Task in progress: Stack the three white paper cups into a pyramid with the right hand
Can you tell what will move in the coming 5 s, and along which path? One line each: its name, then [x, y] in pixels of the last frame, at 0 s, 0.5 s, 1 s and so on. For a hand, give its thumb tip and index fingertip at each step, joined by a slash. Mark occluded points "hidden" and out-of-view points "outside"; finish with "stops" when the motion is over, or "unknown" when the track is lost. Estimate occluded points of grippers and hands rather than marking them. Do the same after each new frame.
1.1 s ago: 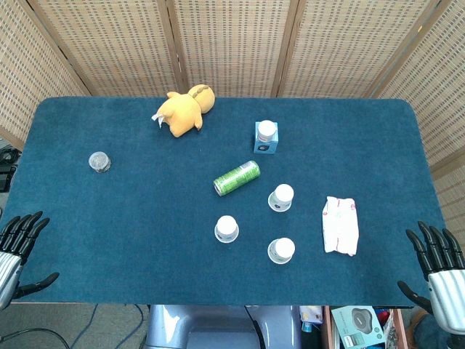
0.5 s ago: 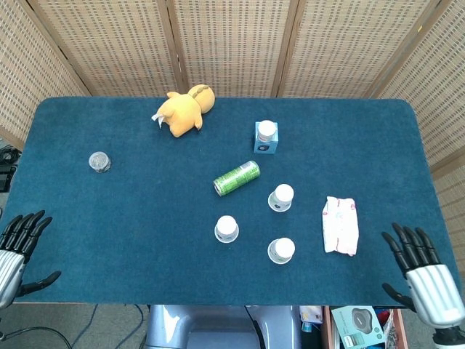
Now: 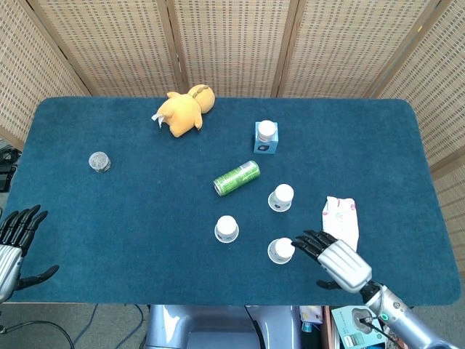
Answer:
white paper cup: [281, 250] [281, 250] [281, 251] [276, 249] [267, 236] [257, 231] [249, 228] stops
left robot hand: [58, 267]/[47, 212] [58, 264]/[47, 210] [59, 263]/[49, 209] [59, 263]/[49, 209] [58, 263]/[47, 208] [57, 261]/[46, 206] [57, 259]/[46, 205] [57, 259]/[46, 204] [57, 257]/[46, 202] stops
right robot hand: [318, 283]/[292, 243] [296, 271]/[274, 236] [290, 262]/[276, 237] [284, 259]/[273, 236] [274, 246]/[263, 223] [264, 241]/[251, 218] [255, 238]/[241, 214] [256, 240]/[231, 207] [265, 220]/[242, 176] [285, 211]/[268, 166] [287, 208]/[275, 174]

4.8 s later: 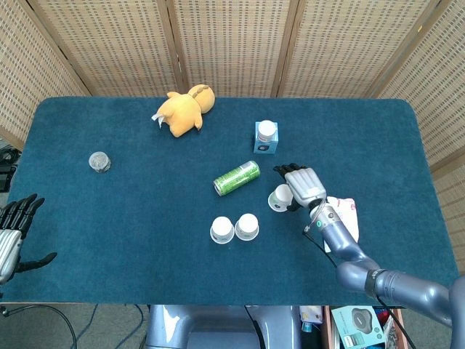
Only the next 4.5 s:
white paper cup: [281, 198] [280, 199] [273, 198] [248, 211] [233, 222] stops
right robot hand: [288, 208]/[274, 169] [285, 208]/[278, 185] [278, 208]/[272, 186] [254, 222]/[244, 199] [240, 234]/[227, 209] [240, 233]/[228, 209] [241, 234]/[227, 208] [247, 233]/[228, 197] [304, 239]/[291, 194] [359, 246]/[355, 196]

